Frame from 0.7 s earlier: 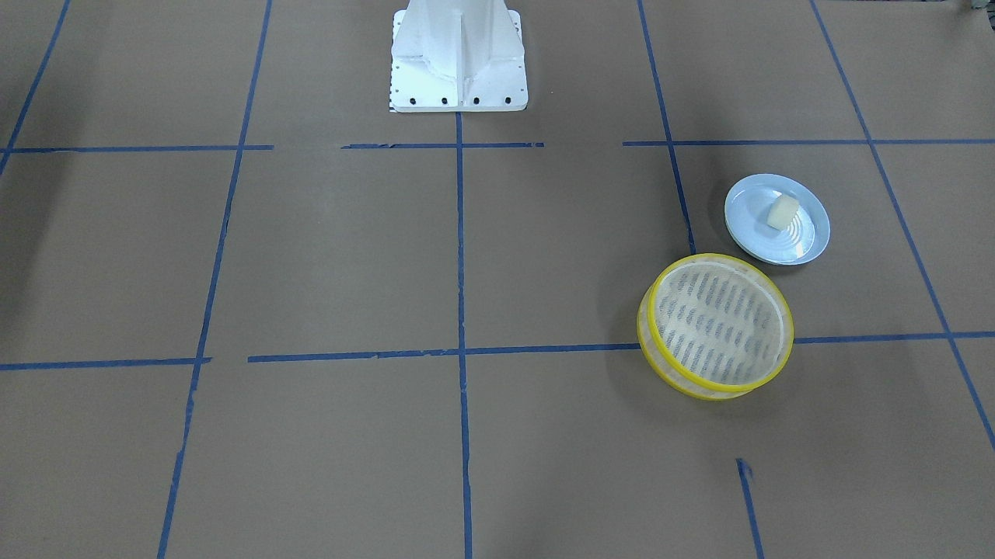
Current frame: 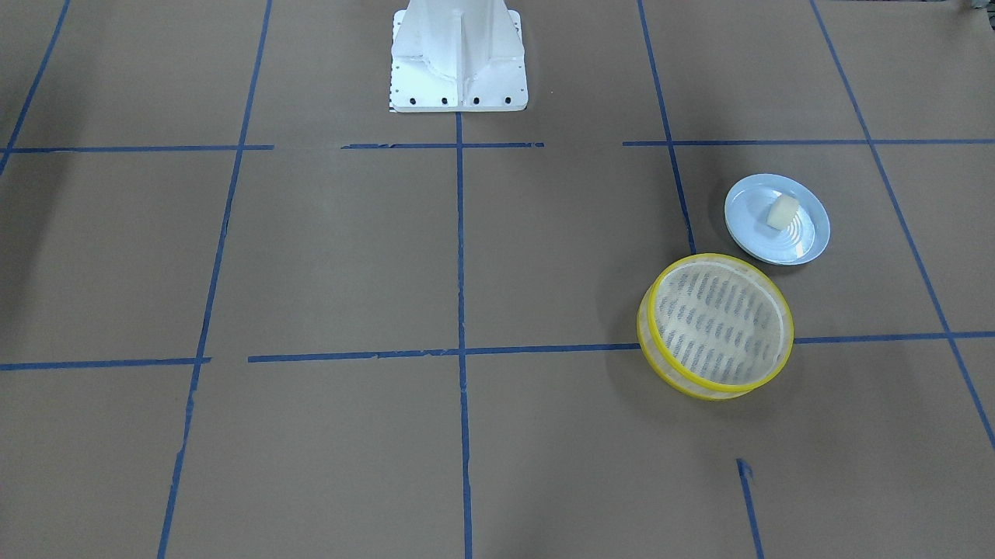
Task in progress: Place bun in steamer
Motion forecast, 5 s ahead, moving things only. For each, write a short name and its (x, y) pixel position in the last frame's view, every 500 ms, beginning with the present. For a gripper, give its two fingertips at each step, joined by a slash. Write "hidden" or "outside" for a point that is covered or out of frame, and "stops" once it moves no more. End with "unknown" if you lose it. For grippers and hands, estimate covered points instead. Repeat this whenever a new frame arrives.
white bun: (782, 213) (782, 213) (782, 213) (782, 213) (782, 213) (782, 213) (782, 213) (782, 213) (782, 213) (773, 226) (762, 244)
robot's left gripper: outside outside outside/(957, 214) (895, 235)/(840, 223) (824, 220)/(774, 208) (812, 216)/(764, 204) (811, 218)/(767, 205) (807, 220)/(767, 208) (799, 219)/(767, 209) (791, 216)/(769, 210) (773, 210)/(759, 205)

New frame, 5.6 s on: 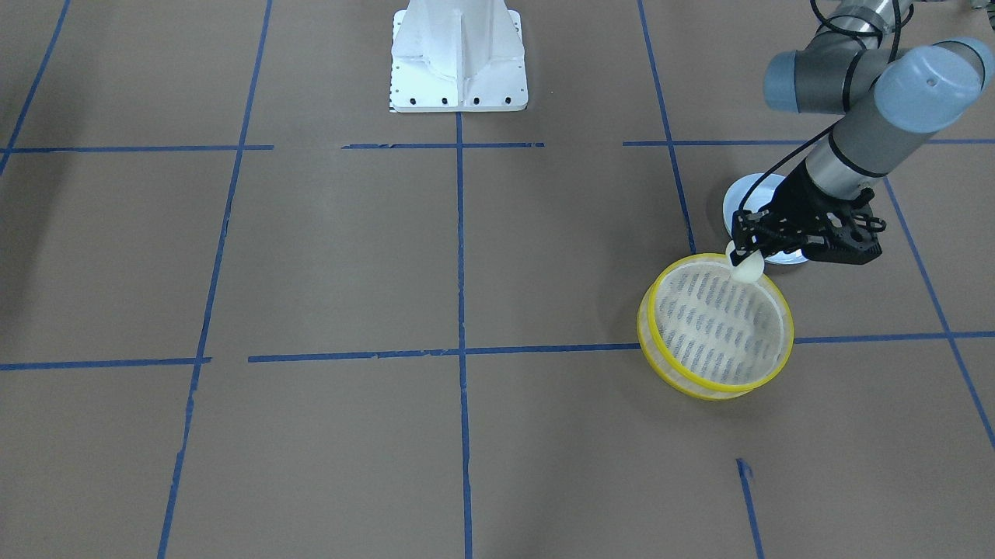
white bun: (748, 266) (733, 284) (718, 303) (708, 314) stops
robot's left gripper: (748, 262)/(734, 261) (743, 309)/(728, 311) (730, 318)/(716, 321) (711, 310)/(696, 313) (717, 307)/(691, 311) (814, 311)/(758, 317) outside/(977, 259) outside outside outside outside

